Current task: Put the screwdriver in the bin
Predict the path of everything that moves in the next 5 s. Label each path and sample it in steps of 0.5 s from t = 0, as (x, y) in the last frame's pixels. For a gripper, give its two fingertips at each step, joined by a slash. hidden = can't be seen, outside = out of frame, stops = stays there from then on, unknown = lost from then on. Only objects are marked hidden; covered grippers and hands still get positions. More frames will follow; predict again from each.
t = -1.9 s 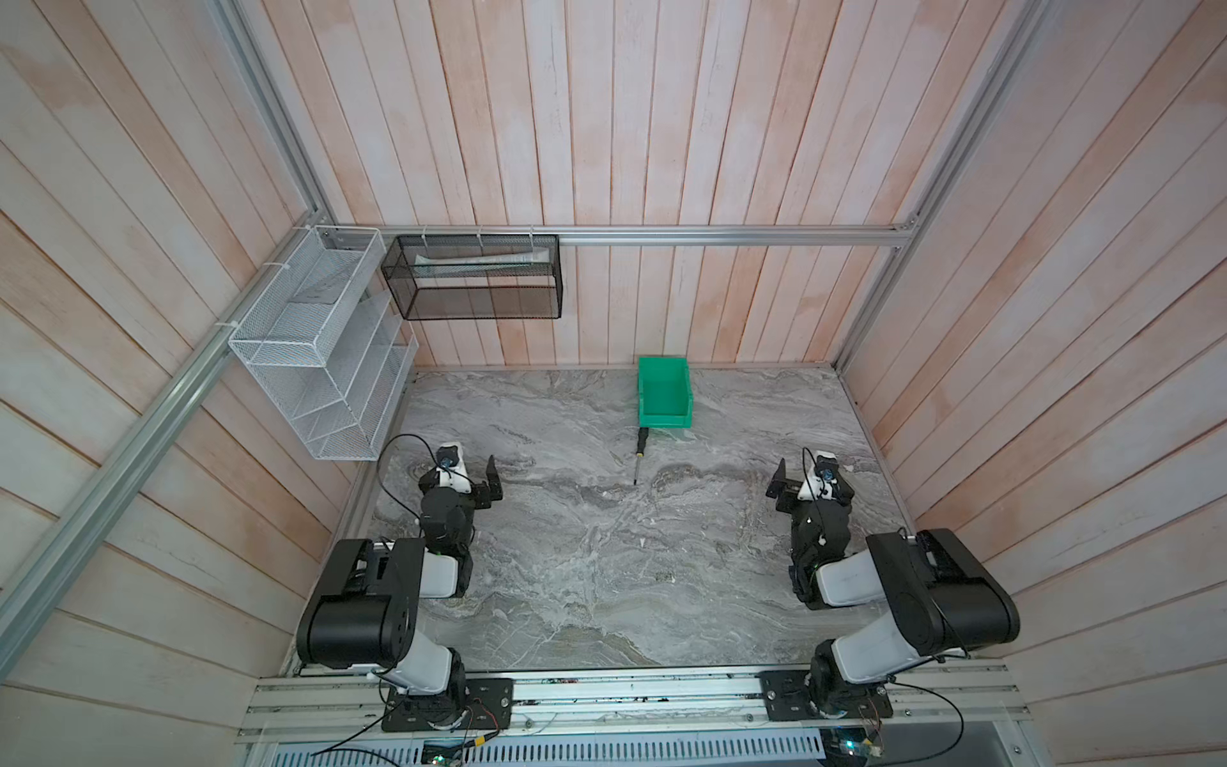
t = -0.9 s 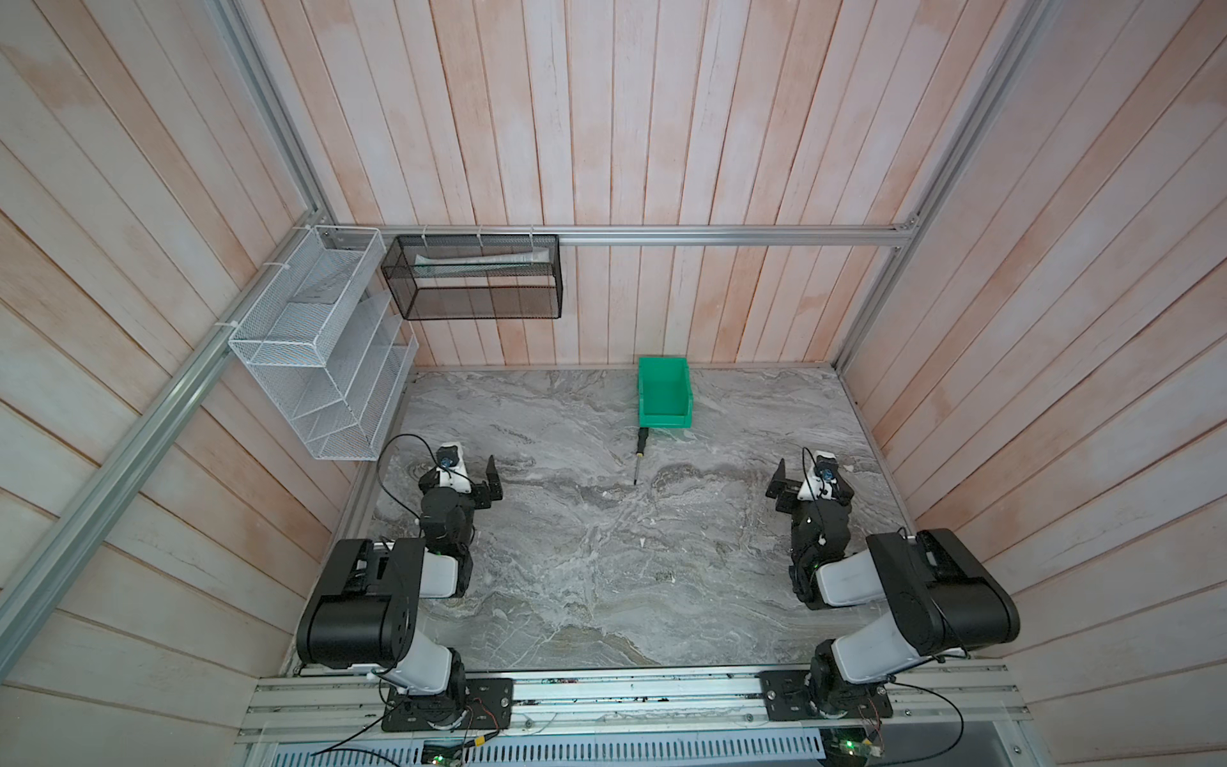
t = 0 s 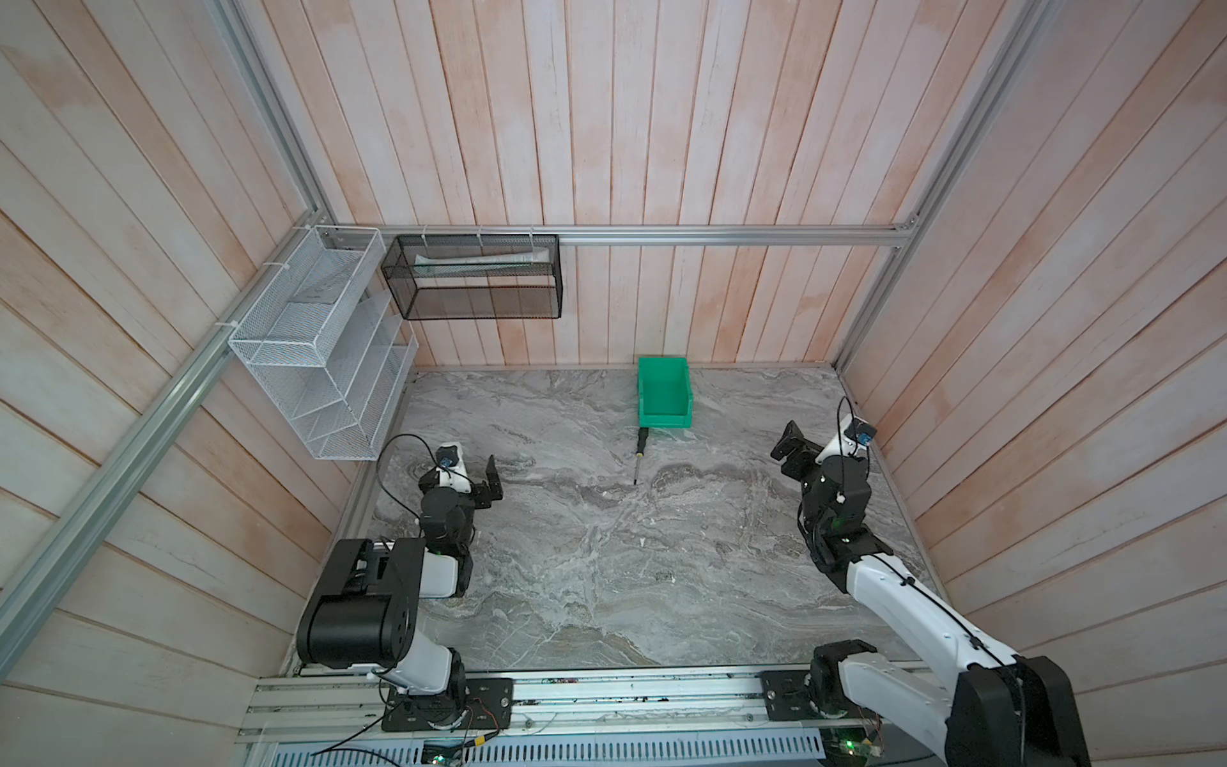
black and yellow screwdriver: (640, 451) (640, 451) (640, 451) (640, 451) (643, 452) (661, 483) (676, 492) (705, 455) (706, 424) (662, 408) (681, 445)
green plastic bin: (663, 391) (663, 391) (663, 391) (663, 391) (663, 391) (666, 411) (666, 424) (661, 438) (660, 441) (660, 441) (681, 449)
right gripper: (792, 420)/(842, 433) (682, 436)/(717, 442) (634, 444)/(660, 448) (628, 448)/(652, 450) (635, 449)/(647, 449) (653, 476)/(663, 476) (667, 482)/(678, 482) (697, 443)/(708, 443) (698, 412)/(709, 412) (654, 399)/(665, 399) (673, 435)/(684, 435)

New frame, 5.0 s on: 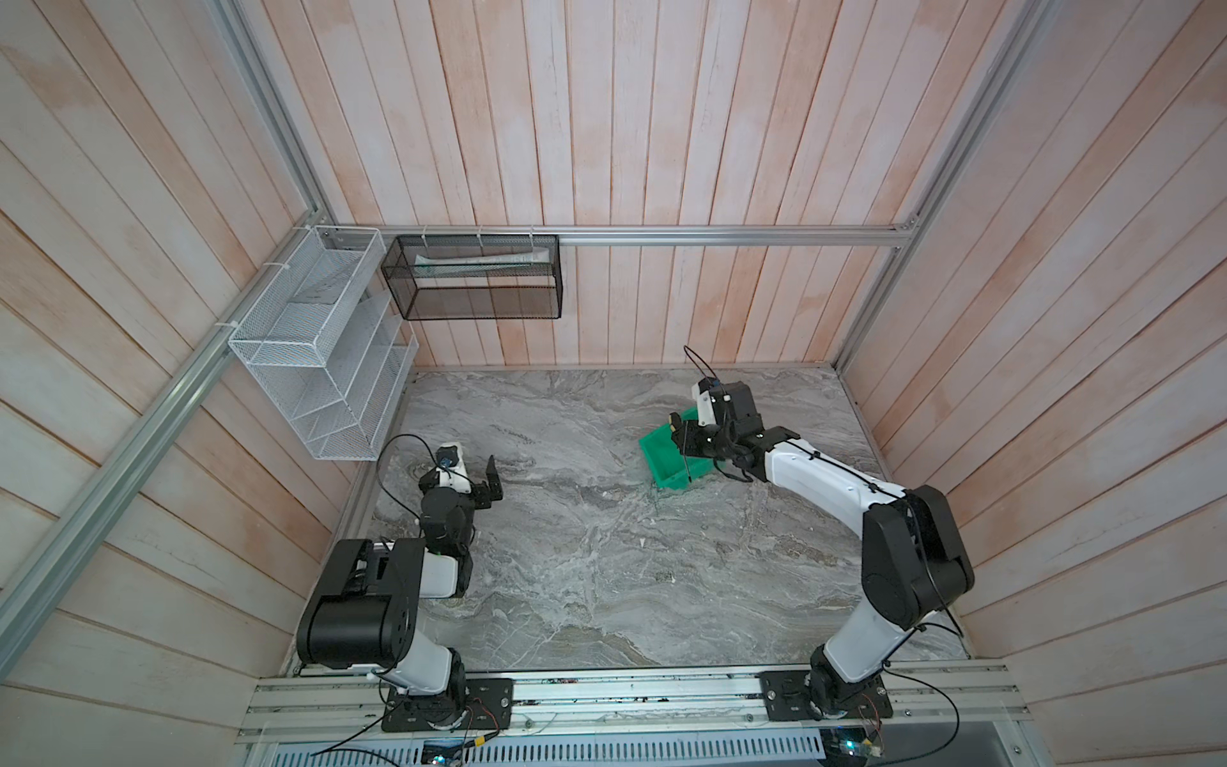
black and yellow screwdriver: (681, 445) (713, 456) (753, 463) (751, 478) (707, 503) (663, 497) (658, 467) (667, 474) (678, 469) stops
green plastic bin: (681, 449) (703, 456) (712, 458) (705, 460) (686, 465) (663, 483) (658, 489) (659, 487) (674, 480) (683, 479) (686, 479)
right gripper: (673, 435)/(684, 435) (707, 446)/(717, 446) (748, 453)/(758, 454) (745, 469)/(756, 469) (700, 492)/(711, 492) (653, 487)/(665, 486) (650, 458)/(662, 457) (661, 466)/(673, 466) (670, 463)/(682, 463) stops

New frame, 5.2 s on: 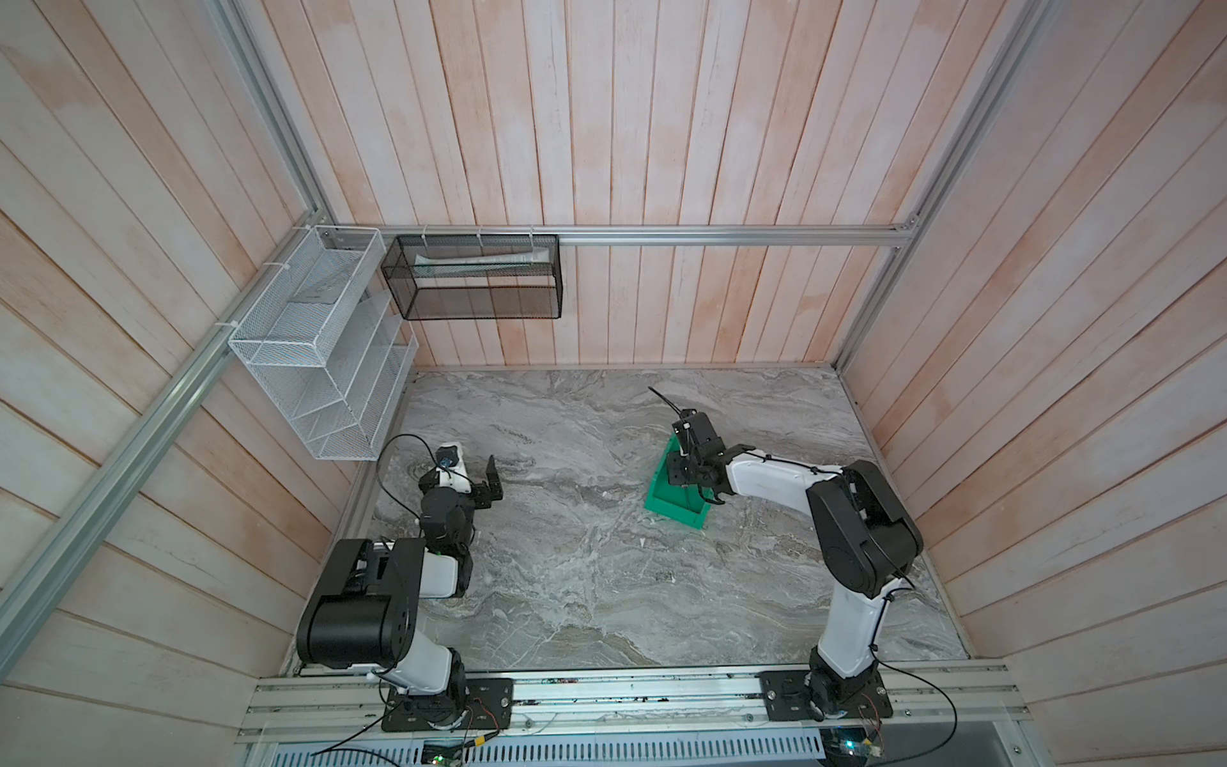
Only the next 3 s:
right gripper: (669, 468)/(688, 468) (671, 437)/(702, 439) (747, 417)/(793, 430) (789, 468)/(844, 483) (788, 462)/(840, 474) (793, 450)/(842, 457) (786, 456)/(836, 458)

